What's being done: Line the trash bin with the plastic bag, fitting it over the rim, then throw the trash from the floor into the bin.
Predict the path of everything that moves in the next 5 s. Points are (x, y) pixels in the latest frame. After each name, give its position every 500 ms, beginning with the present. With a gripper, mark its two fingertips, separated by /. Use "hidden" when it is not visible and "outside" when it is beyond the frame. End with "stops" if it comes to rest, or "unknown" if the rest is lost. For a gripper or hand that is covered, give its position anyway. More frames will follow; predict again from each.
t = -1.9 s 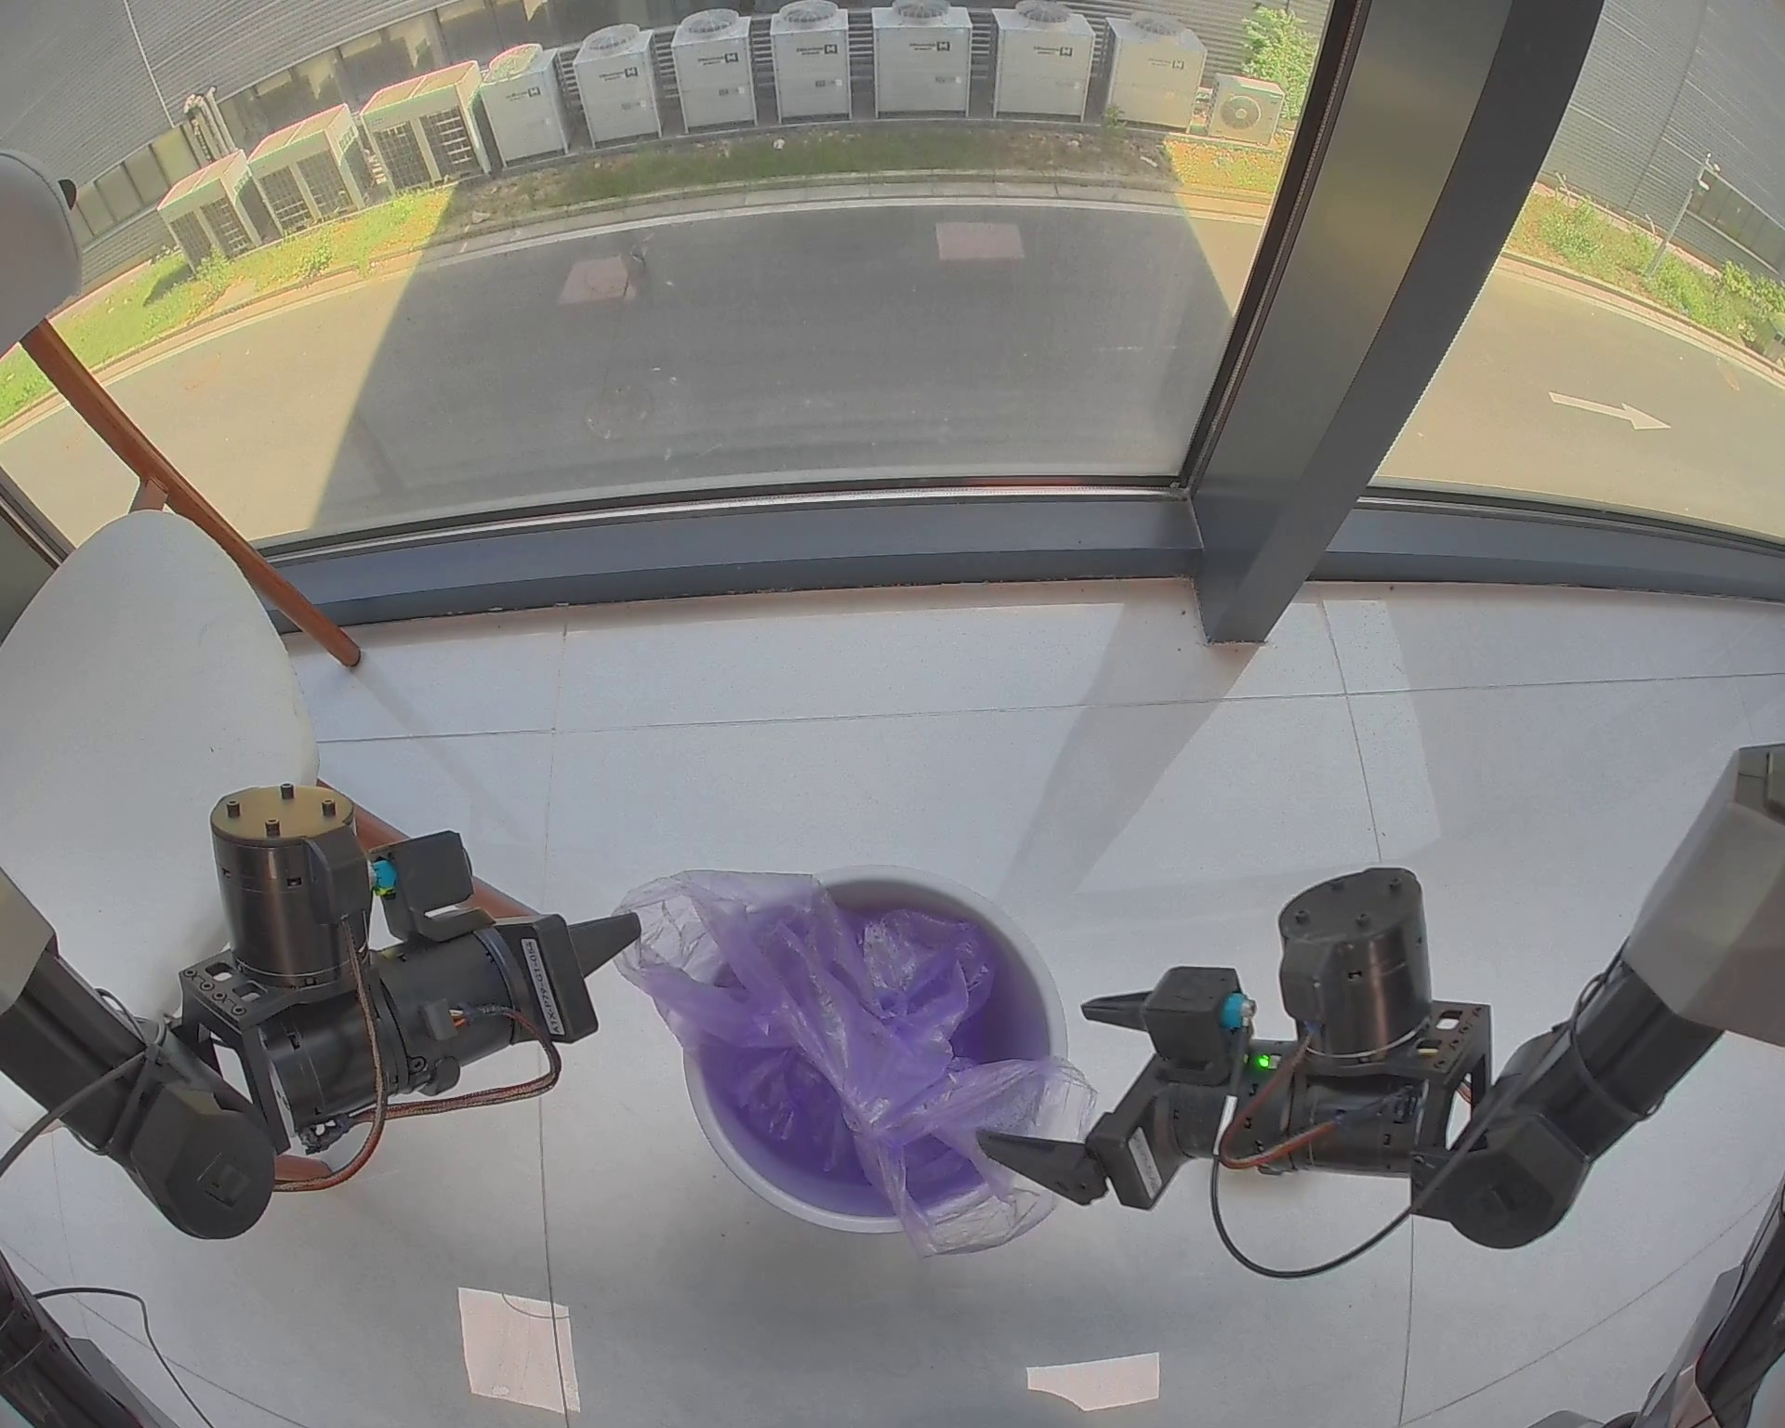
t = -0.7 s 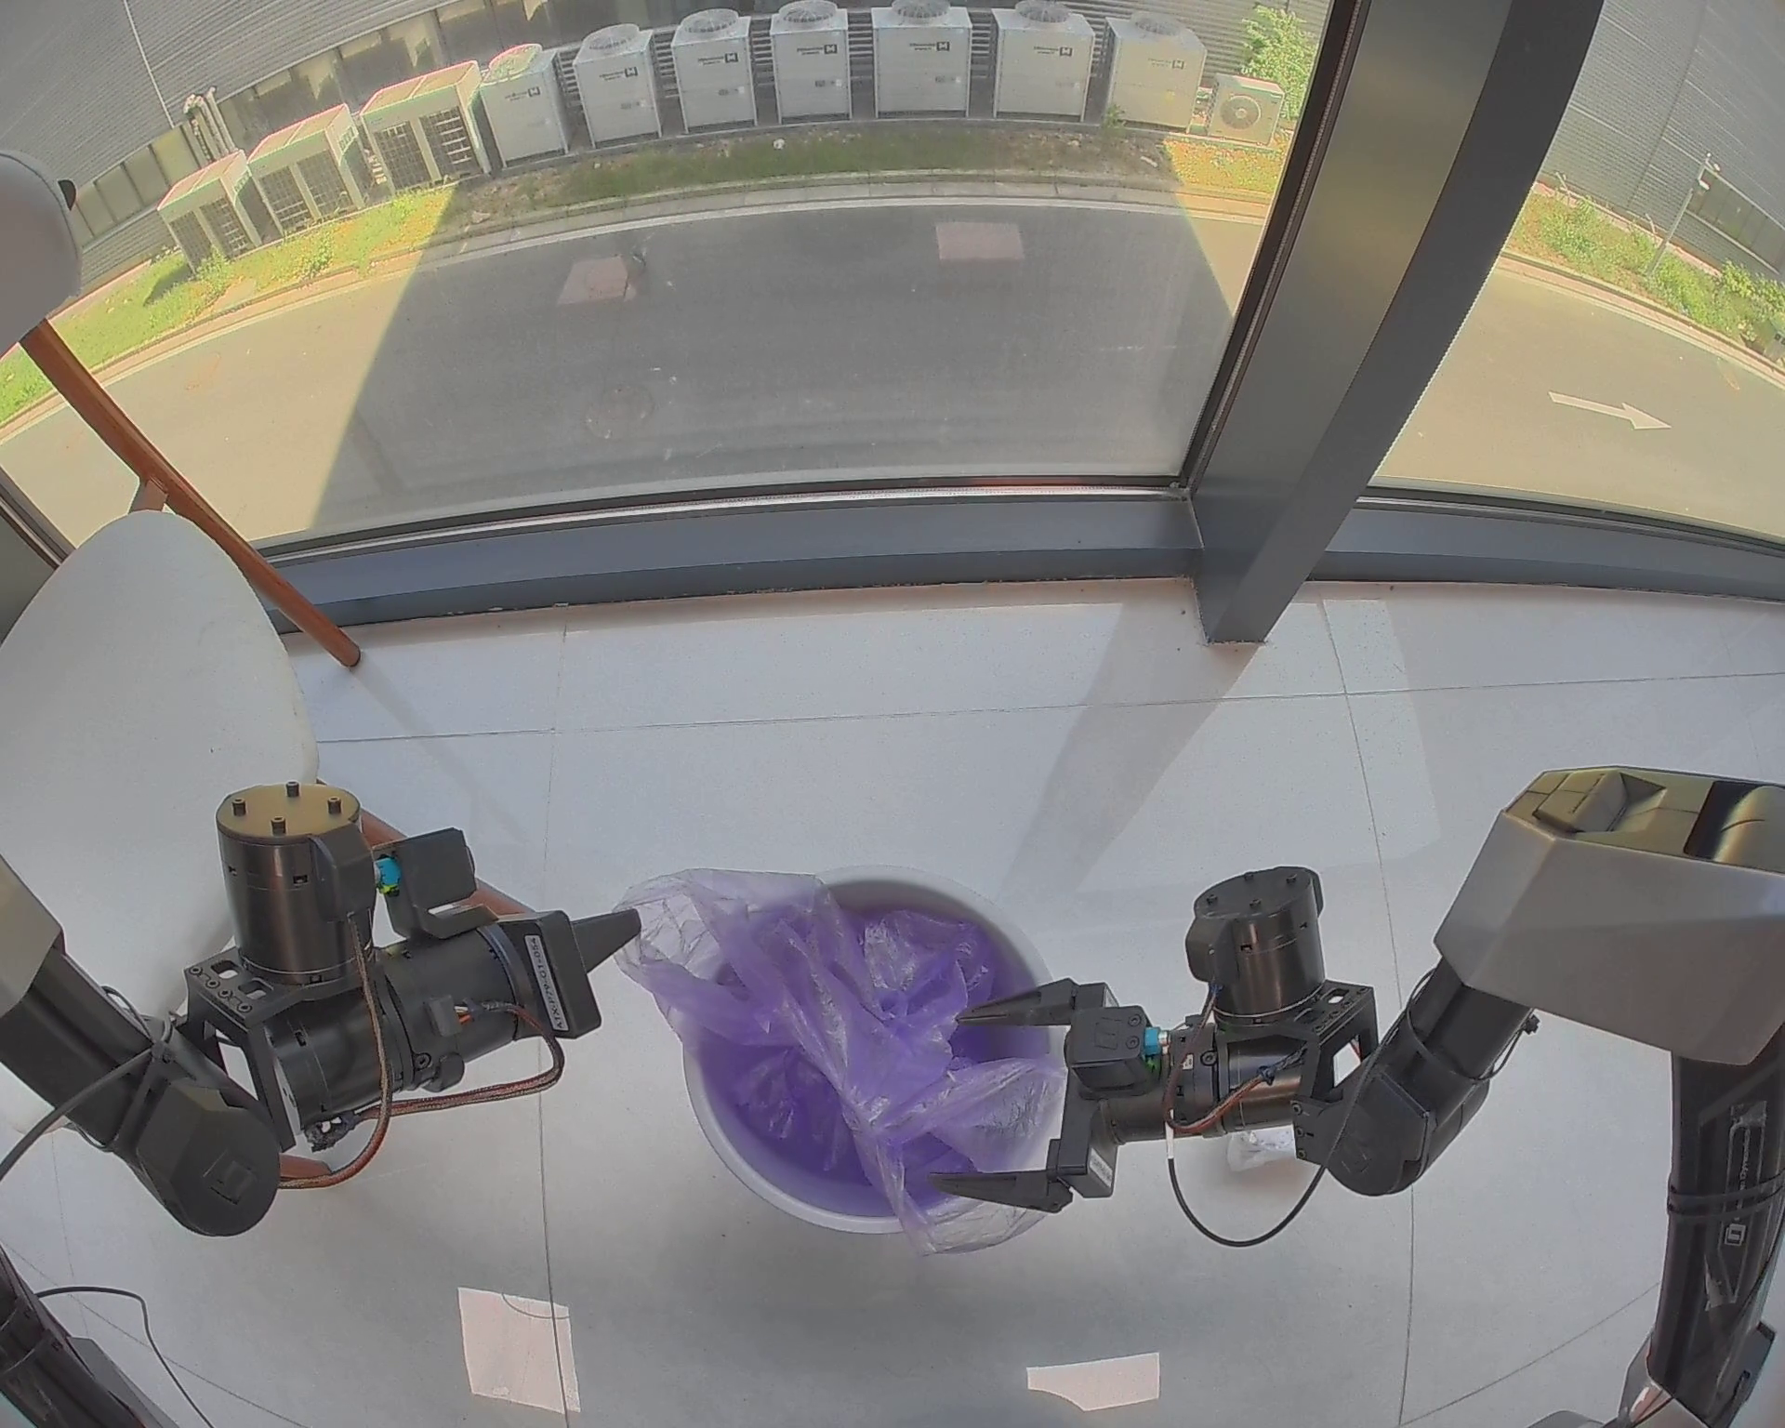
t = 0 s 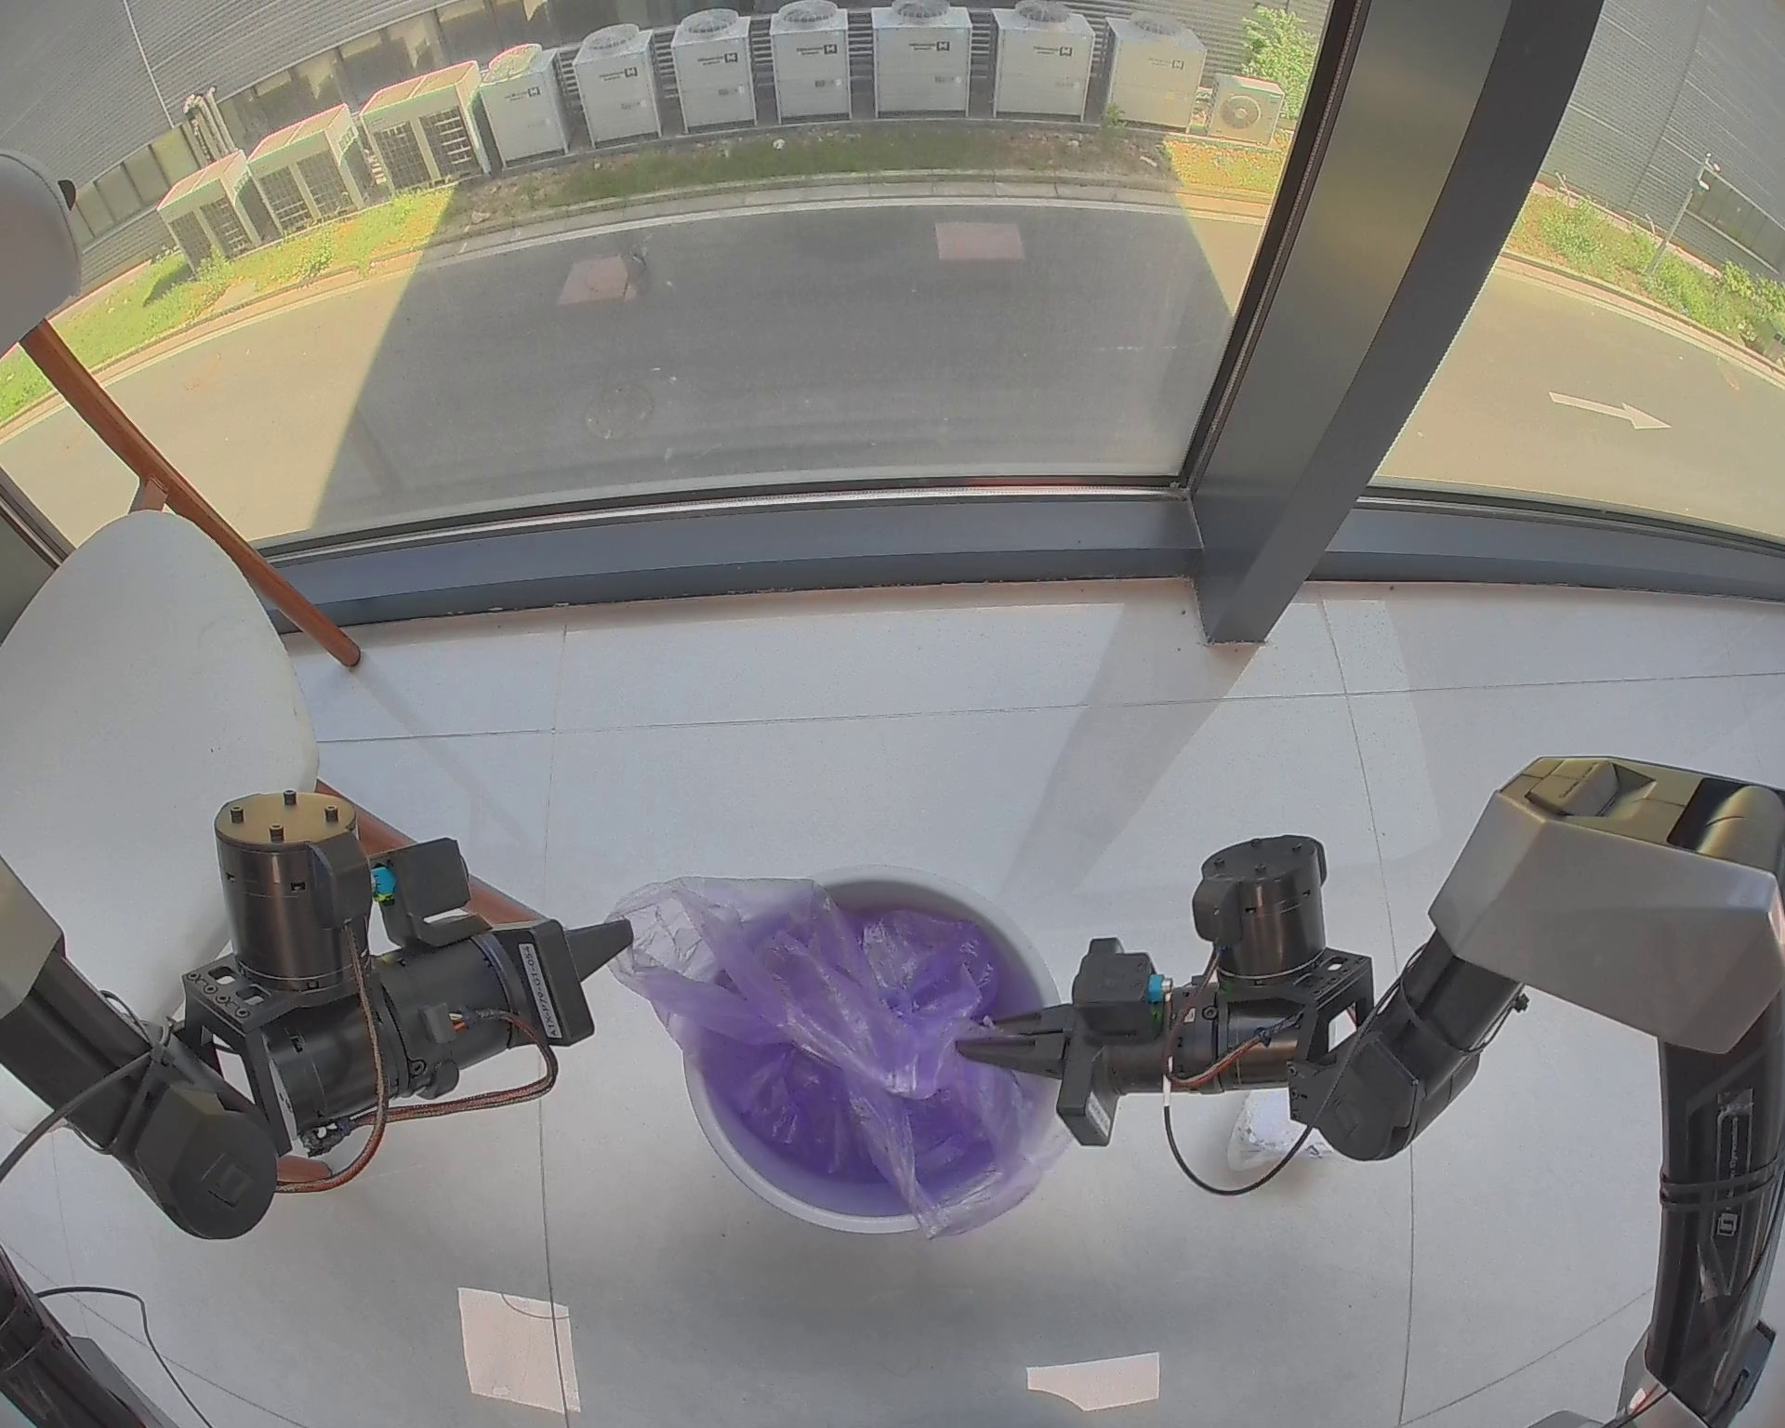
purple plastic bag: (848, 1046) (862, 1024) (876, 1002) (882, 999) (883, 1010) stops
robot's left gripper: (615, 930)/(621, 929) (564, 929)/(569, 928) (604, 874)/(610, 873) (637, 868)/(642, 865) (627, 957)/(632, 955) (583, 971)/(653, 931) (544, 1006)/(618, 927) (574, 1065)/(647, 967) (786, 1075)/(891, 983) (833, 1107)/(943, 1034) (881, 1062)/(915, 1040)
robot's right gripper: (961, 1045)/(962, 1039) (1076, 874)/(1080, 870) (1062, 826)/(1067, 823) (1070, 801)/(1074, 800) (1071, 856)/(1076, 855) (1062, 902)/(1094, 890) (1078, 871)/(1168, 874) (1113, 883)/(1194, 899) (1104, 904)/(1191, 915) stops

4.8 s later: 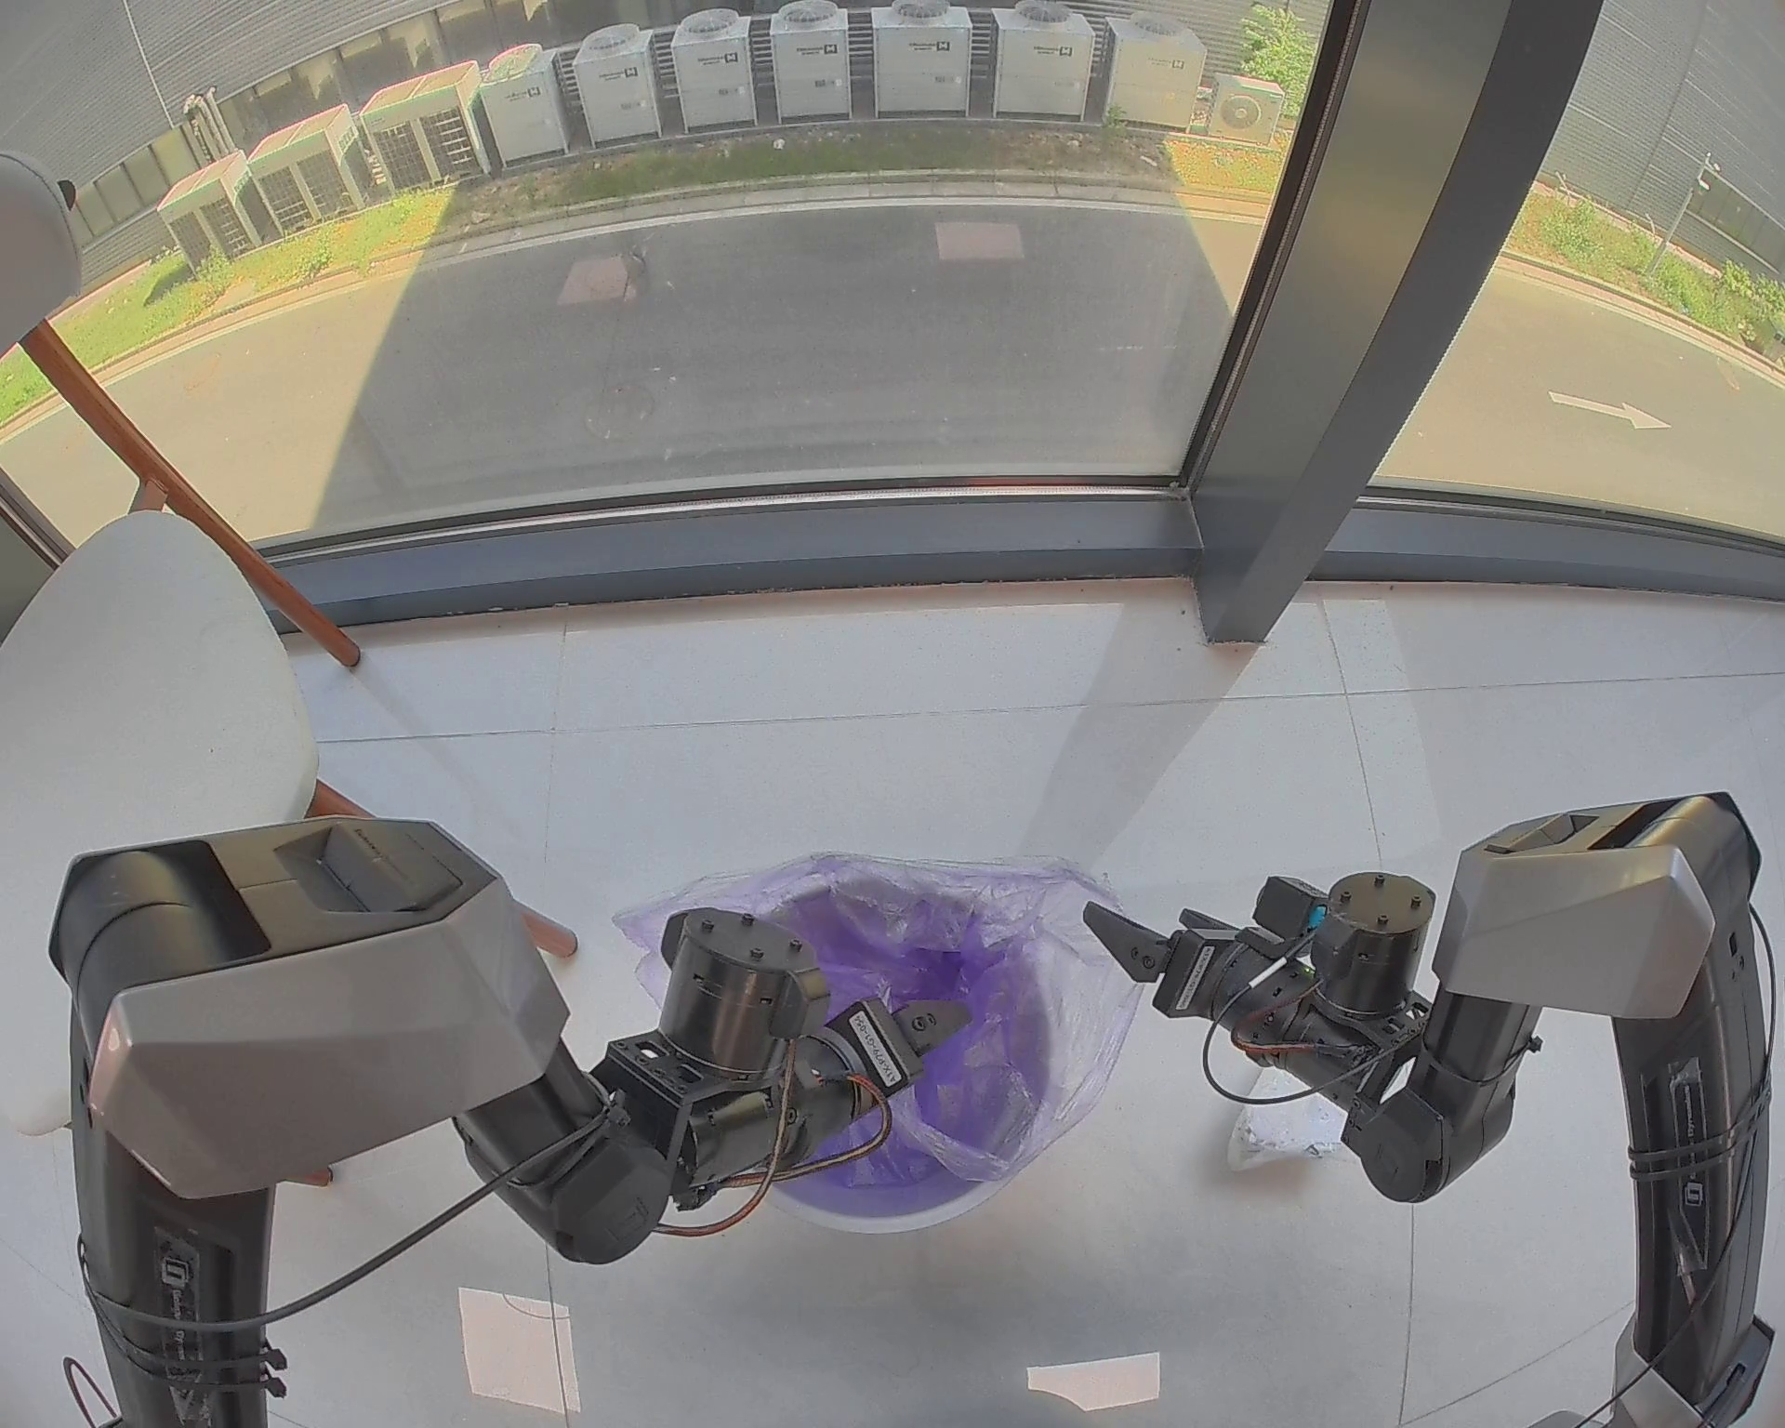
purple plastic bag: (890, 1015) (888, 1015) (872, 1022) (870, 1043) (875, 1057) (874, 1062) (873, 1065) (871, 1072) (870, 1078) (880, 1076) (893, 1072)
robot's left gripper: (855, 1082)/(955, 1013) (879, 1076)/(884, 1073) (772, 1133)/(778, 1129) (776, 1258)/(783, 1255) (816, 1360)/(824, 1357) (789, 1334)/(796, 1331) (787, 1327)/(794, 1324) (765, 1334)/(811, 1314) (668, 1257)/(795, 1171) (641, 1159)/(766, 1080) (709, 1104)/(745, 1082)
robot's right gripper: (1093, 910)/(1184, 920) (1104, 904)/(1196, 914) (1112, 902)/(1204, 912) (1109, 958)/(1203, 962) (1155, 1093)/(1251, 1083) (1037, 1196)/(1142, 1178) (989, 1165)/(1067, 1158) (1022, 1158)/(1028, 1157) (1025, 1157)/(1030, 1156) (1032, 1143)/(1037, 1143) (1036, 1134)/(1041, 1134)

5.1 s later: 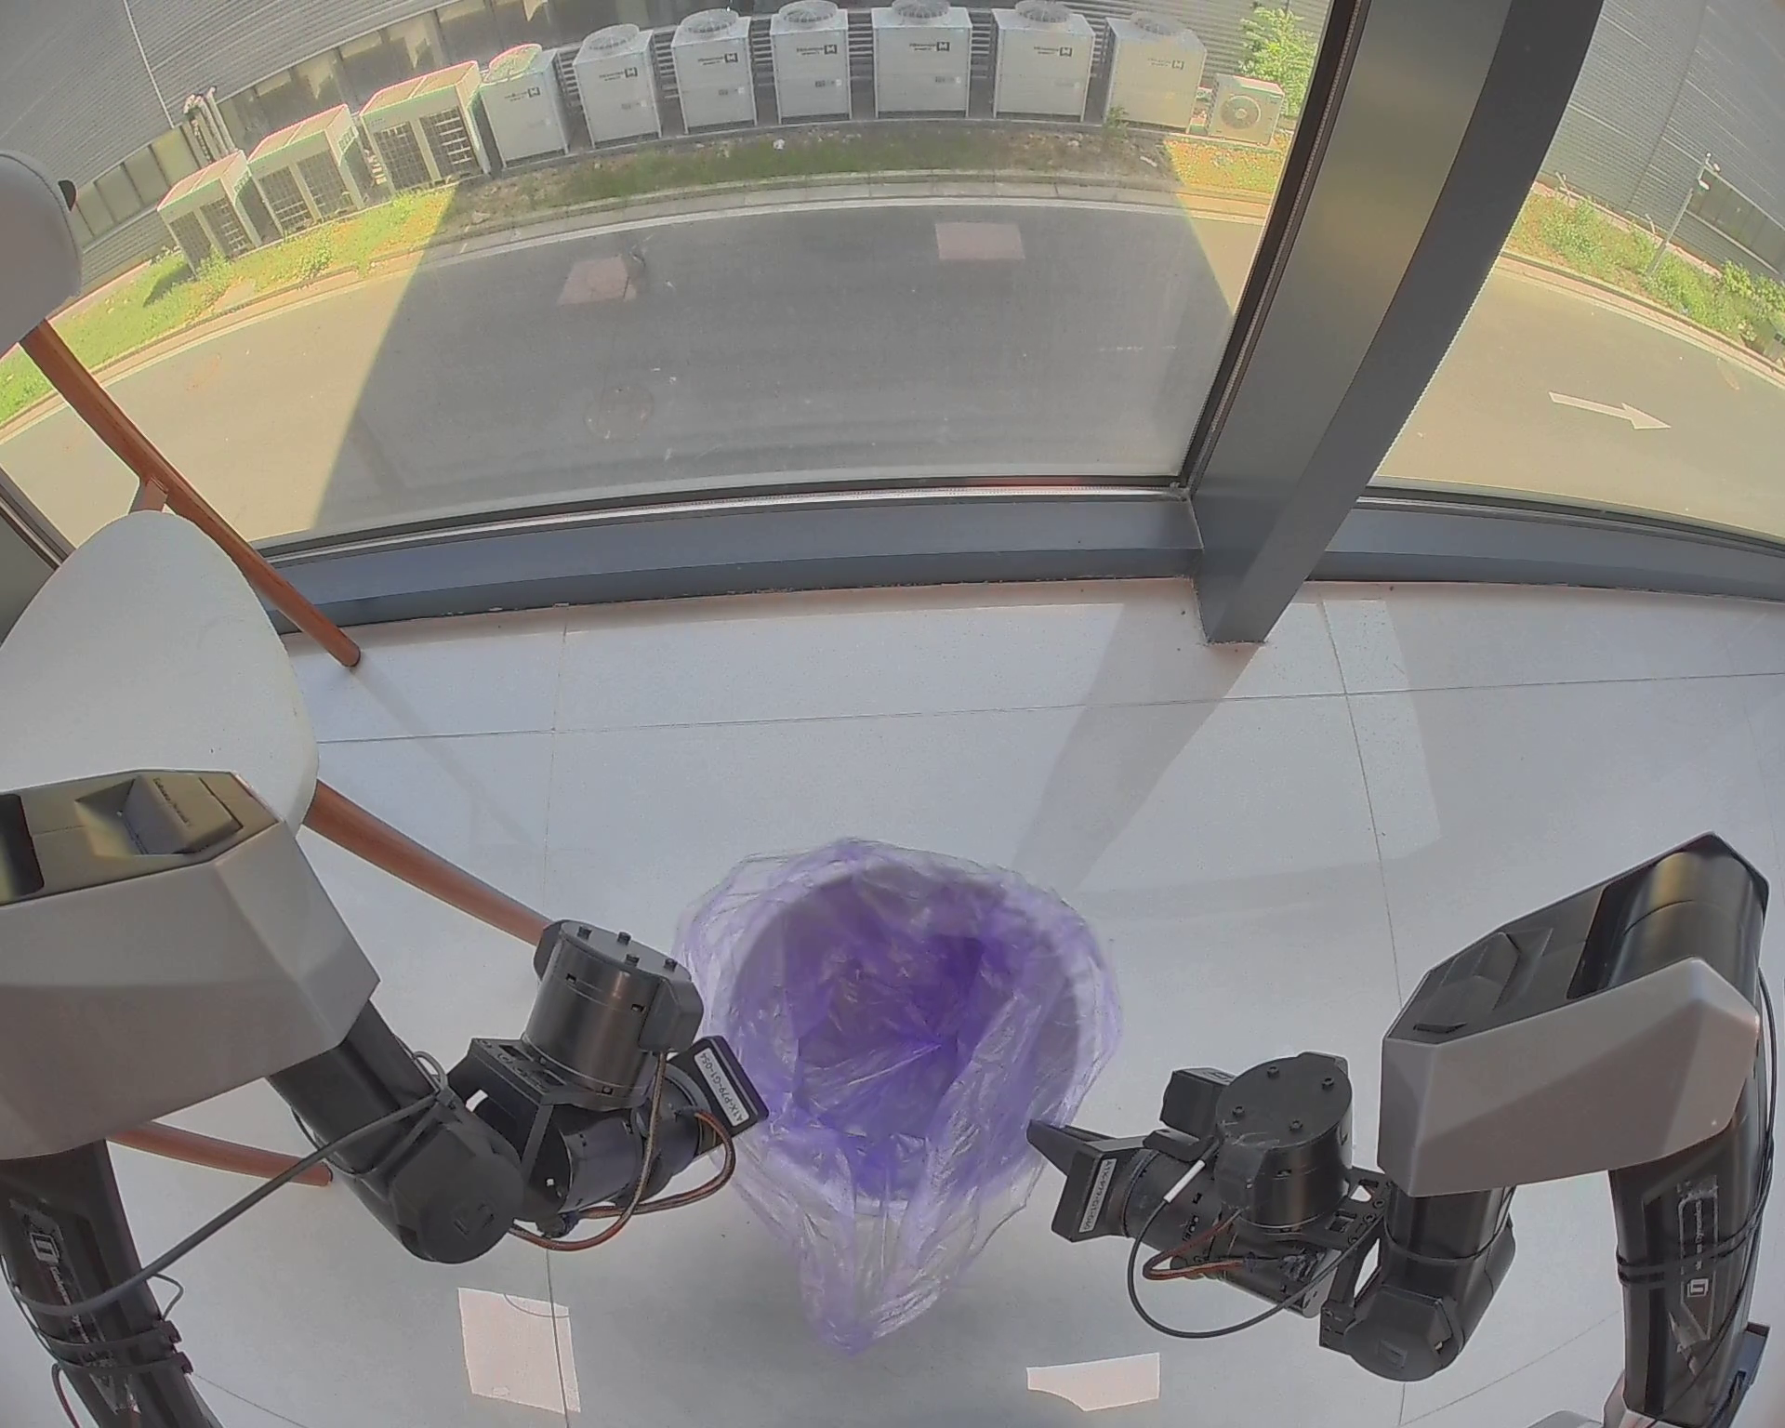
purple plastic bag: (895, 1071) (867, 1060) (881, 1068) (912, 1051) (912, 1042) (912, 1032) stops
robot's left gripper: (717, 1105)/(728, 1098) (674, 1136)/(679, 1133) (686, 1158)/(691, 1155) (702, 1167)/(708, 1164) (683, 1170)/(688, 1168) (631, 1196)/(744, 1149) (530, 1246)/(653, 1198) (558, 1215)/(680, 1162) (577, 1231)/(690, 1179) (610, 1237)/(705, 1165) (624, 1200)/(698, 1105)
robot's right gripper: (1037, 1134)/(1042, 1134) (1032, 1139)/(1037, 1139) (1096, 1141)/(1102, 1140) (1179, 1114)/(1184, 1113) (1188, 1063)/(1193, 1064) stops

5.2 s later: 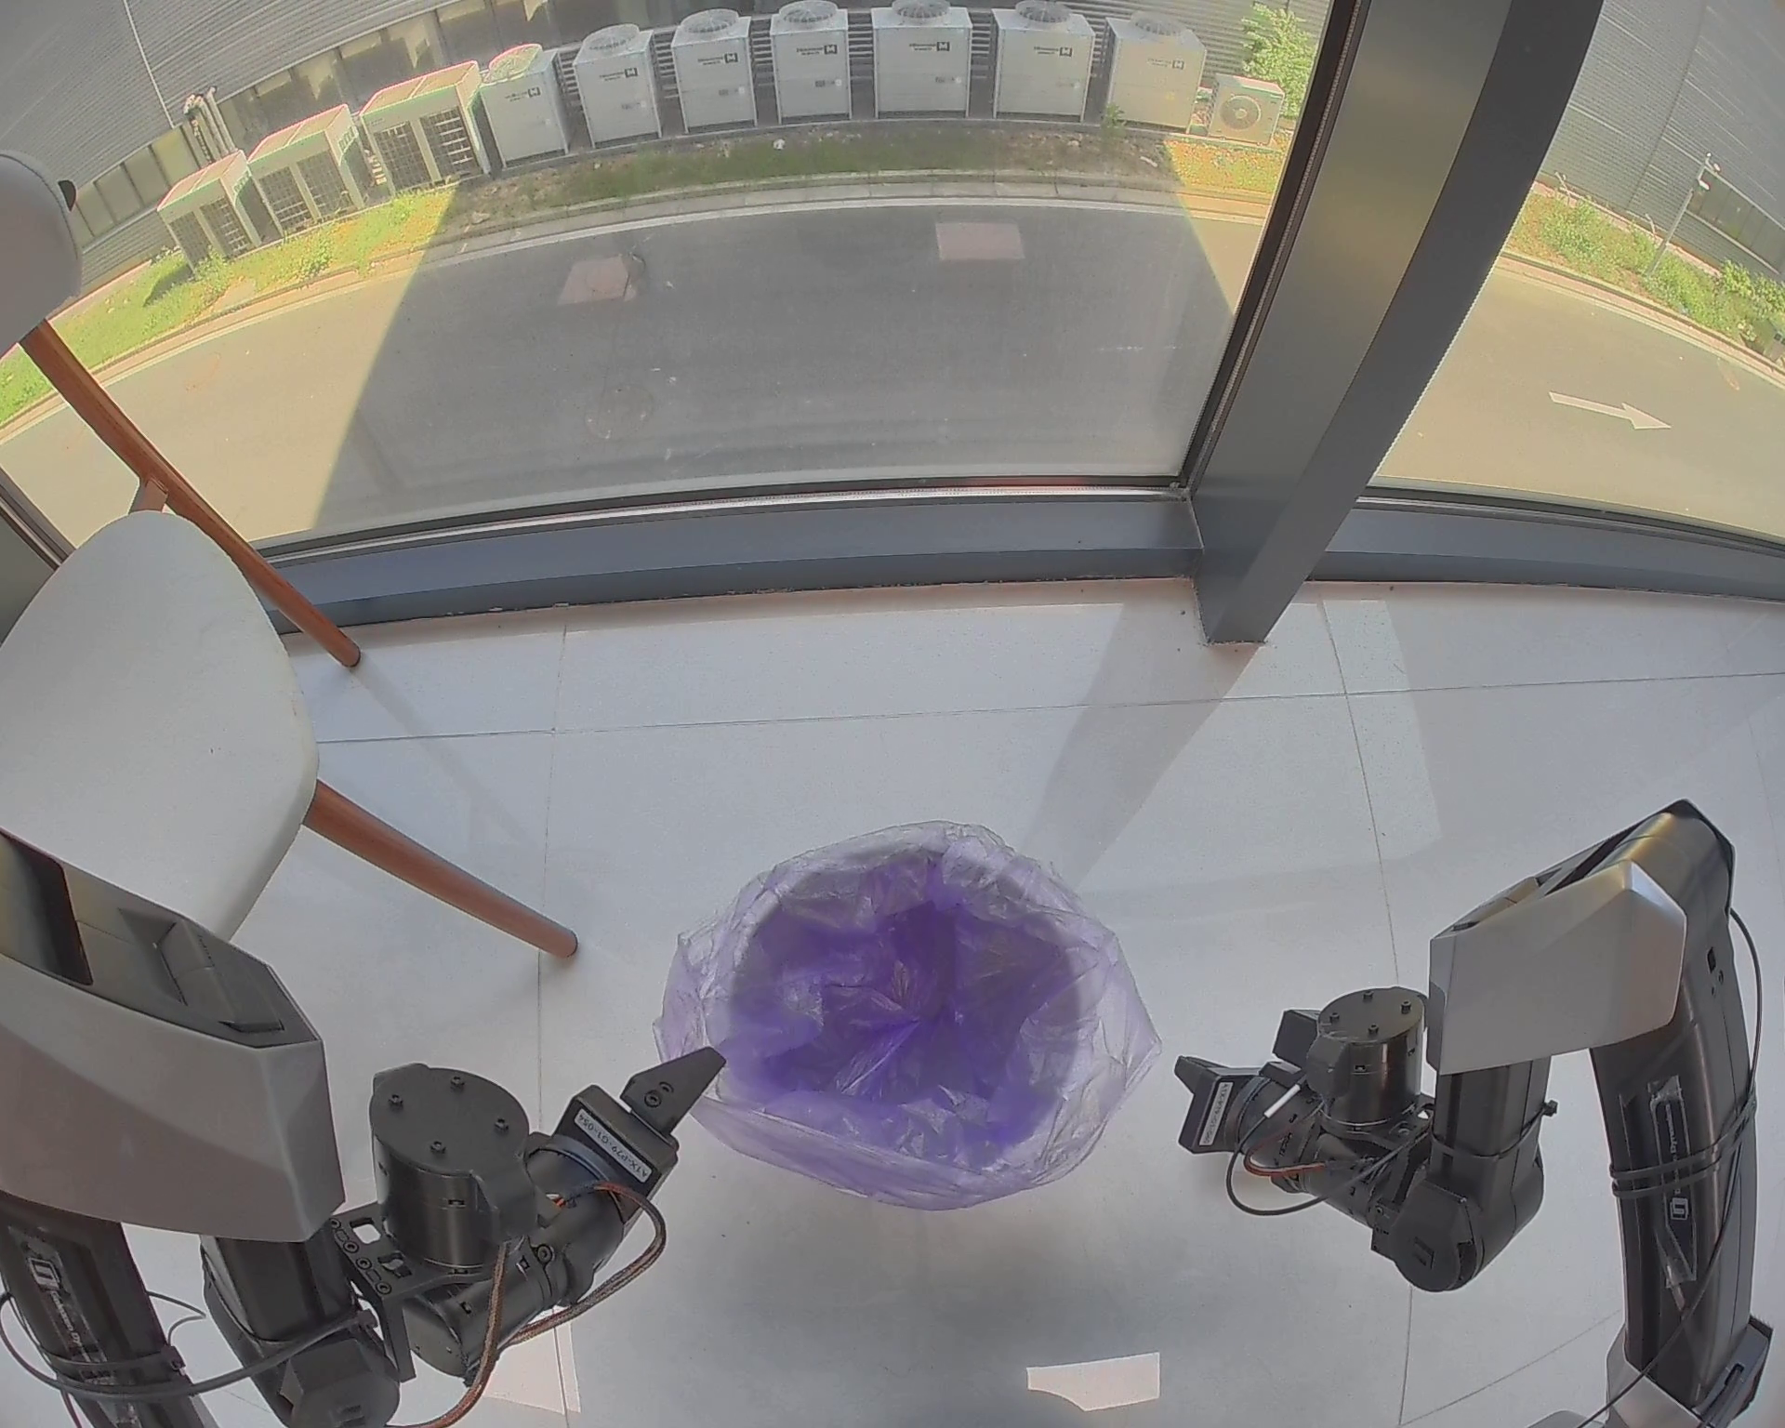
purple plastic bag: (909, 1018) (912, 1026) (912, 1026) (912, 1026) (911, 1027) (906, 1029) (892, 1043) (894, 1046) stops
robot's left gripper: (637, 1164)/(704, 1063) (626, 1219)/(710, 1132) (618, 1230)/(707, 1147) (614, 1226)/(703, 1142) (614, 1223)/(702, 1138) (621, 1208)/(707, 1120) (639, 1158)/(717, 1061) (617, 1210)/(702, 1122) (613, 1221)/(699, 1135) (624, 1211)/(710, 1124) (625, 1136)/(684, 1025)
robot's right gripper: (1183, 1070)/(1187, 1070) (1138, 1089)/(1221, 1089) (1090, 1093)/(1200, 1077) (896, 1056)/(1024, 1020) (759, 1126)/(895, 1066) (721, 1221)/(852, 1145) (686, 1300)/(810, 1219) (688, 1262)/(823, 1187) (719, 1233)/(753, 1214) (713, 1295)/(719, 1291) (722, 1316)/(728, 1312)

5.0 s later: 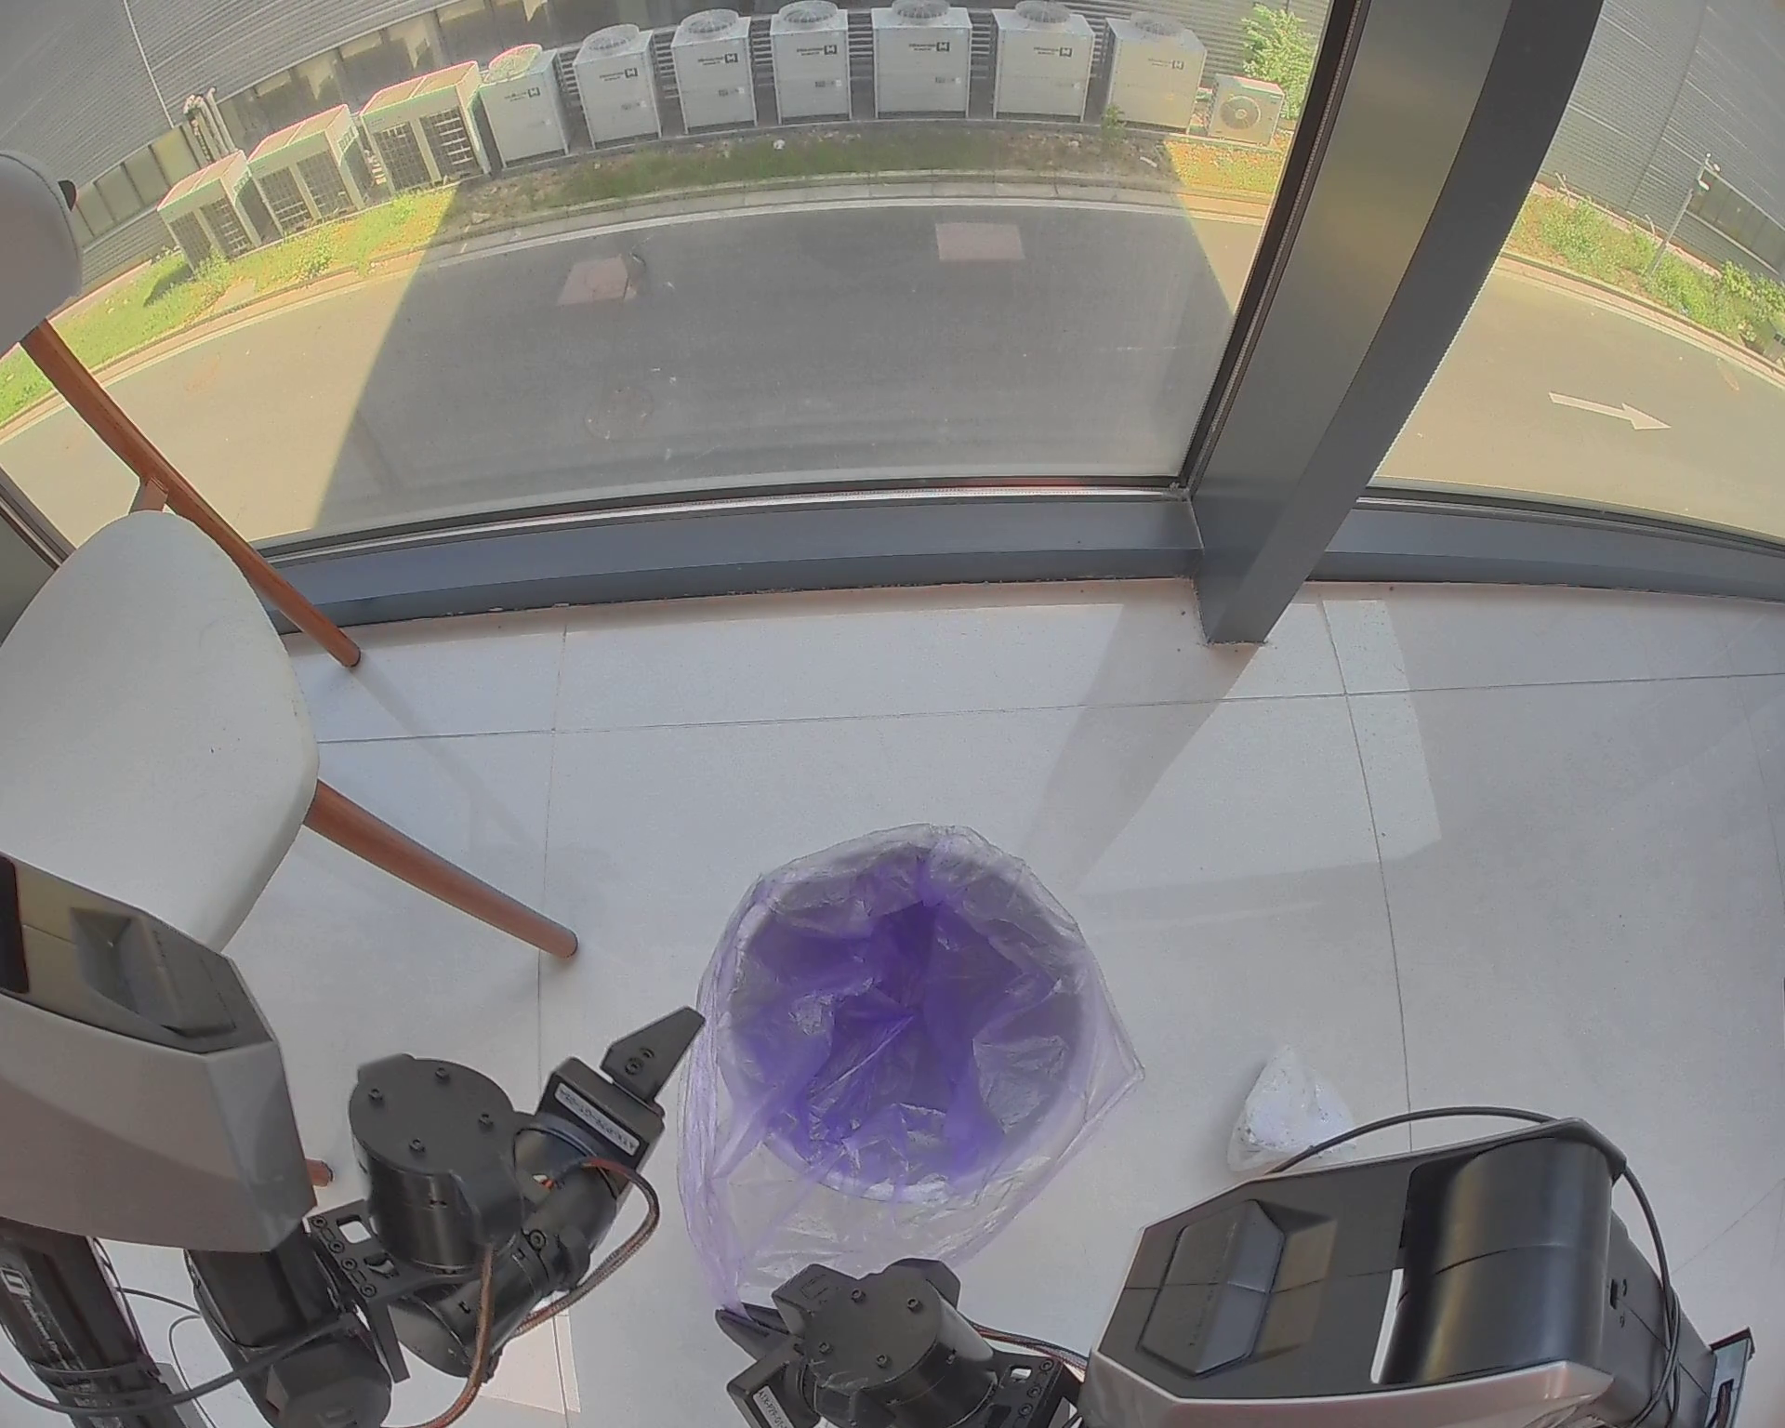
purple plastic bag: (901, 1057) (909, 1054) (906, 1054) (904, 1054) (904, 1053) (902, 1049) (899, 1042) (897, 1035) (893, 1034) (890, 1037) (890, 974)
round white trash bin: (906, 1024) (906, 1024) (906, 1024) (906, 1024) (906, 1024) (904, 1021) (898, 1015) (892, 1009) (892, 1008) (895, 1009) (895, 947)
crumpled white paper: (1291, 1113) (1291, 1113) (1291, 1113) (1291, 1113) (1291, 1113) (1291, 1113) (1291, 1113) (1291, 1113) (1291, 1113) (1291, 1113) (1289, 1069)
robot's left gripper: (625, 1136)/(684, 1025) (686, 1088)/(740, 970) (734, 1082)/(803, 978) (658, 1099)/(722, 998) (659, 1114)/(725, 1015) (640, 1134)/(714, 1041) (616, 1167)/(698, 1084) (616, 1136)/(694, 1045) (638, 1048)/(697, 937) (608, 1030)/(632, 895) (600, 979)/(564, 814)
robot's right gripper: (722, 1316)/(728, 1312) (708, 1326)/(747, 1300) (640, 1342)/(770, 1265) (670, 1324)/(809, 1240) (829, 1245)/(973, 1173) (933, 1236)/(1065, 1165) (951, 1259)/(1075, 1189) (952, 1251)/(1074, 1187) (1062, 1189)/(1189, 1133) (1296, 1103)/(1408, 1078) (1294, 1013)/(1394, 1007)

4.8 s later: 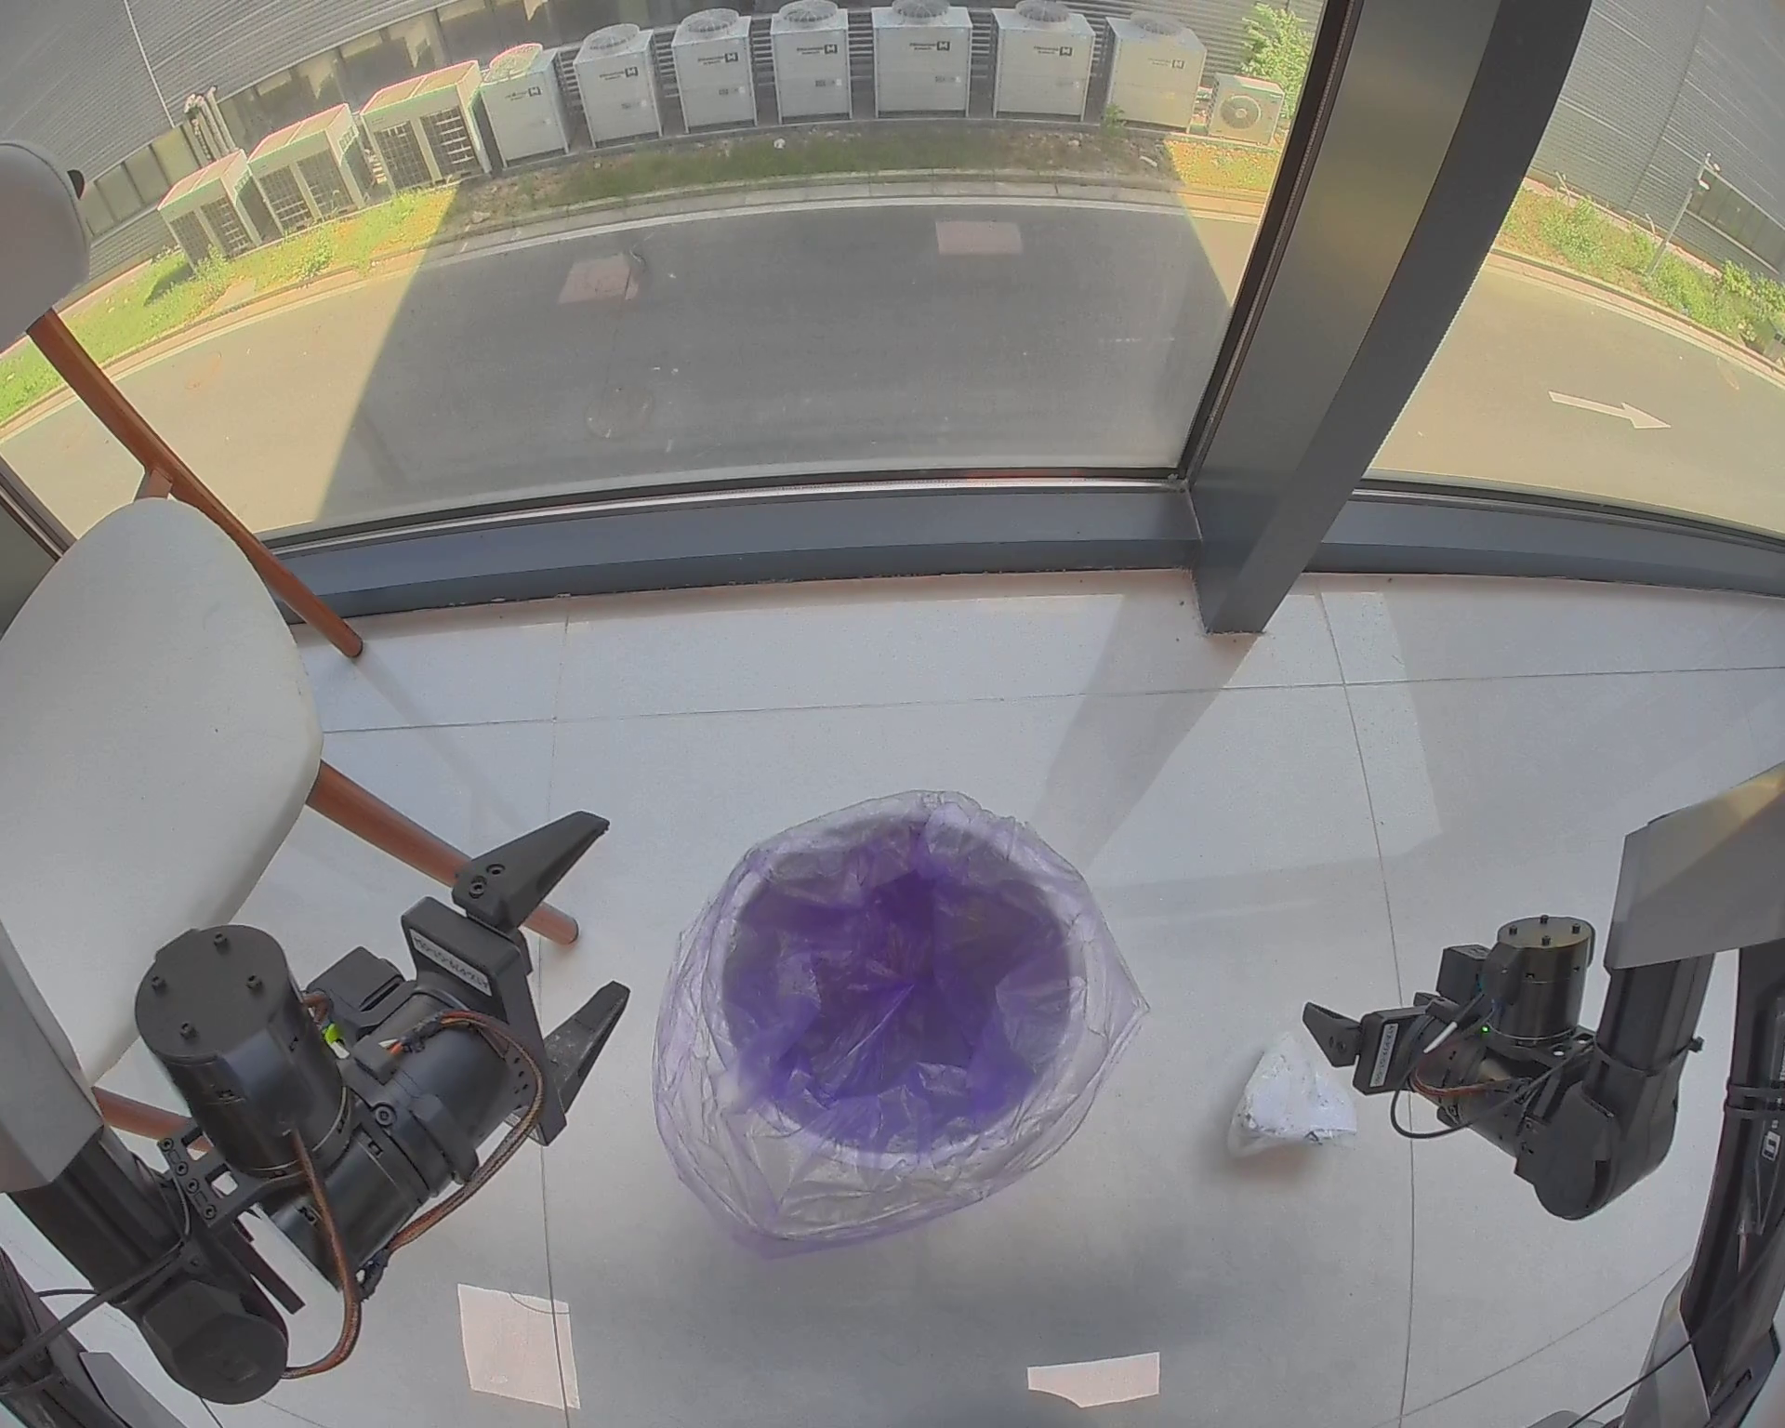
purple plastic bag: (890, 1018) (890, 909) (890, 892) (855, 868) (834, 854) stops
round white trash bin: (895, 990) (895, 881) (892, 865) (859, 840) (839, 826) stops
crumpled white paper: (1291, 1099) (1286, 1024) (1286, 1012) (1267, 1016) (1255, 1018) (1255, 1018) (1255, 1018) (1257, 1018) (1267, 1012) (1290, 908) (1263, 784)
robot's left gripper: (612, 988)/(589, 829) (569, 972)/(531, 809) (537, 966)/(501, 809) (500, 970)/(456, 816) (491, 972)/(440, 817) (490, 971)/(439, 816) (471, 962)/(420, 808) (471, 964)/(422, 810) (453, 956)/(403, 802) (440, 945)/(386, 791) (375, 884)/(285, 726)
robot's right gripper: (1313, 1018)/(1416, 1010) (1271, 1085)/(1368, 1076) (1249, 971)/(1343, 962) (1233, 933)/(1324, 923) (1198, 957)/(1288, 945) (1216, 979)/(1304, 957) (1207, 988)/(1294, 964) (1205, 993)/(1292, 970) (1244, 992)/(1257, 989) (1271, 900)/(1284, 897) (1180, 749)/(1197, 743)

